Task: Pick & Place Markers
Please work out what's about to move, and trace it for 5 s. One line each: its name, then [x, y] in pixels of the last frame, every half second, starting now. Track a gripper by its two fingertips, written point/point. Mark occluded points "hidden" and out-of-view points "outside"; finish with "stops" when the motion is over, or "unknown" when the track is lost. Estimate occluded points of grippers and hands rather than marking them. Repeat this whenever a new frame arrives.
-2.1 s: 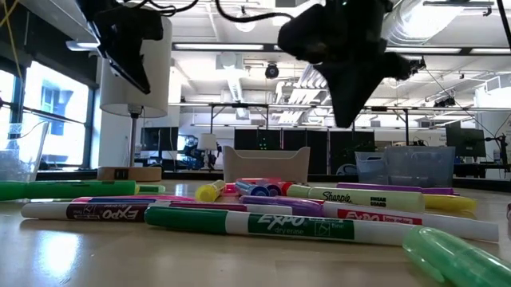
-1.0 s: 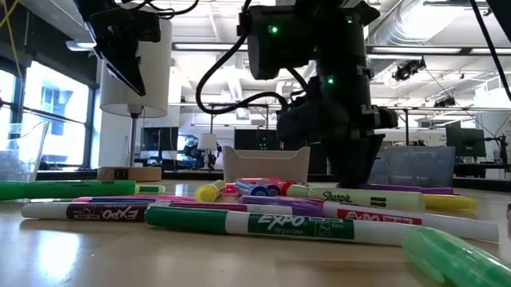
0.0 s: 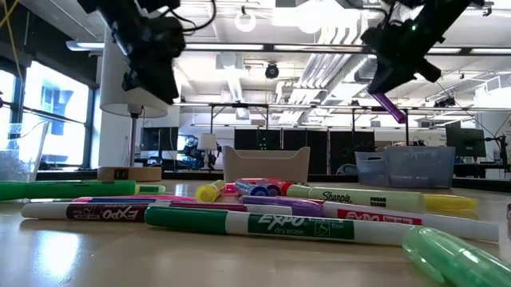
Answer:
purple highlighter: [388, 106] [399, 137] hidden hidden hidden hidden hidden hidden hidden hidden hidden
thick yellow highlighter: [211, 191] [211, 191] [211, 191] [211, 191] [211, 191] [211, 191] [211, 191] [188, 190] [184, 154] [255, 24] hidden
robot's left gripper: [175, 105]/[180, 100] [190, 115]/[199, 109] [202, 100]/[211, 95] [199, 93]/[210, 87] [216, 117]/[220, 116] [206, 157]/[220, 156] [206, 164]/[225, 163] [201, 205]/[222, 206] [189, 155]/[197, 155] [273, 10]/[279, 7] outside
robot's right gripper: [370, 95]/[373, 96] [381, 129]/[387, 129] [381, 116]/[388, 117] [395, 89]/[396, 89] [398, 88]/[398, 88] [402, 89]/[402, 89] [402, 89]/[402, 89] [402, 89]/[402, 89] [402, 88]/[402, 88] [368, 40]/[367, 48] outside

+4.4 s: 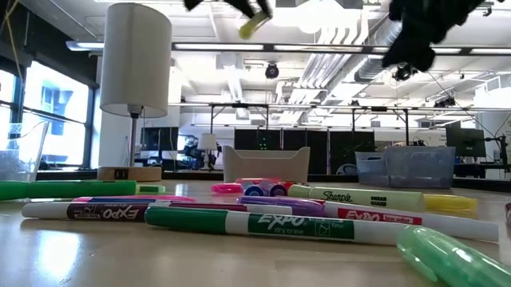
thick yellow highlighter: [255, 24] hidden hidden hidden [340, 21] [367, 84] [386, 132] [389, 160] [402, 182] stops
robot's left gripper: [262, 27]/[267, 24] outside outside outside outside [228, 19]/[244, 10] [183, 72]/[197, 66] [157, 117]/[163, 108] [159, 151]/[160, 147] [153, 173]/[152, 172] [149, 194]/[148, 196]
robot's right gripper: [379, 58]/[379, 63] outside outside outside [320, 10]/[319, 14] [355, 92]/[356, 94] [376, 145]/[380, 146] [382, 148]/[389, 150] [372, 142]/[382, 147] [374, 99]/[378, 102] [371, 61]/[373, 66]

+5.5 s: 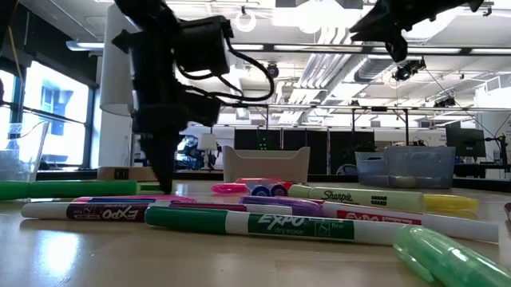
slim light green highlighter: [144, 187] [225, 81] [267, 9] hidden hidden hidden [293, 46] [283, 102] [277, 144] hidden hidden
robot's left gripper: [173, 187]/[174, 187] [256, 62]/[257, 61] outside outside outside outside [232, 1]/outside [195, 62]/[200, 50] [189, 75]/[194, 64] [184, 82]/[188, 74] [184, 109]/[189, 105]
robot's right gripper: [348, 32]/[349, 38] [315, 35]/[316, 41] outside/[301, 6] outside outside outside [285, 38]/[287, 40] [269, 113]/[271, 114] [273, 152]/[276, 152] [271, 149]/[278, 151] [297, 76]/[302, 78]

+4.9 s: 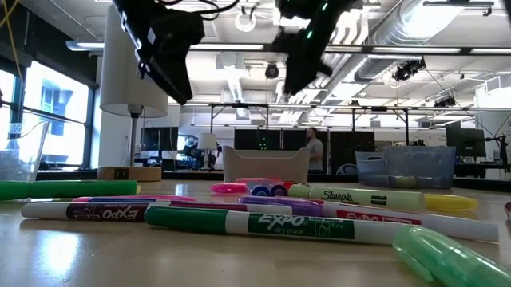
thick green highlighter: [64, 190] [64, 190] [64, 190] [64, 191] hidden hidden hidden hidden hidden hidden [348, 33]
robot's left gripper: [186, 104]/[191, 99] [173, 123]/[178, 120] [117, 165]/[121, 166] [106, 198]/[110, 202] [165, 128]/[169, 128] outside outside outside outside outside outside
robot's right gripper: [287, 93]/[293, 94] [357, 44]/[358, 45] [375, 45]/[375, 45] [378, 40]/[378, 40] [376, 41]/[376, 42] outside outside outside outside outside [332, 31]/[334, 33]

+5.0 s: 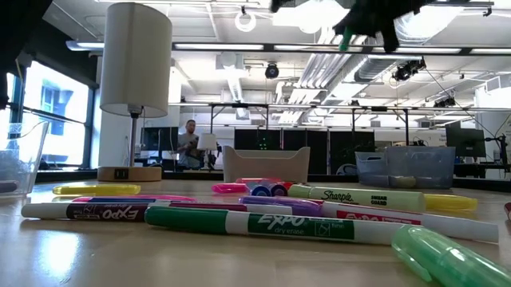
thick green highlighter: [348, 33] [371, 86] [395, 138] [409, 169] hidden hidden hidden hidden hidden hidden hidden
maroon Expo marker: [134, 212] [134, 212] [134, 212] [134, 212] [134, 212] [134, 212] [134, 212] [118, 208] hidden hidden hidden
robot's left gripper: outside [286, 32]/[291, 7] [242, 65]/[254, 44] [231, 50]/[240, 34] [169, 99]/[164, 85] [76, 152]/[30, 144] [43, 221]/outside [11, 219]/[3, 220] outside outside outside
robot's right gripper: [332, 31]/[334, 33] [366, 107]/[368, 109] [389, 159]/[395, 160] [379, 119]/[386, 122] [391, 38]/[391, 40] [393, 32]/[393, 33] [394, 30]/[394, 31] [394, 30]/[394, 31] [395, 31]/[395, 32] [395, 32]/[395, 33] [394, 35]/[394, 36]

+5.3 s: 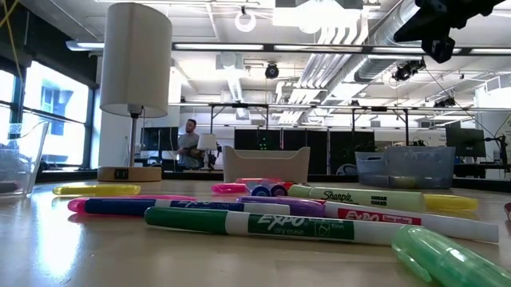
slim yellow highlighter: [417, 202] [417, 202] [417, 202] [417, 202] [417, 202] [417, 202] [417, 202] [418, 202] [362, 140] [297, 81] [269, 149]
robot's left gripper: outside outside [190, 7]/[190, 7] [227, 87]/[227, 87] [196, 104]/[196, 104] [178, 113]/[178, 113] [173, 116]/[173, 116] [170, 116]/[170, 116] [190, 109]/[190, 109] [199, 109]/[199, 109] [191, 114]/[191, 114]
robot's right gripper: [393, 39]/[393, 40] [393, 39]/[393, 40] [393, 48]/[393, 49] [383, 73]/[383, 73] [379, 86]/[379, 86] [427, 131]/[429, 133] [414, 191]/[420, 187] [420, 229]/[421, 228] [363, 87]/[365, 88] [288, 82]/[289, 82] [270, 152]/[271, 152]

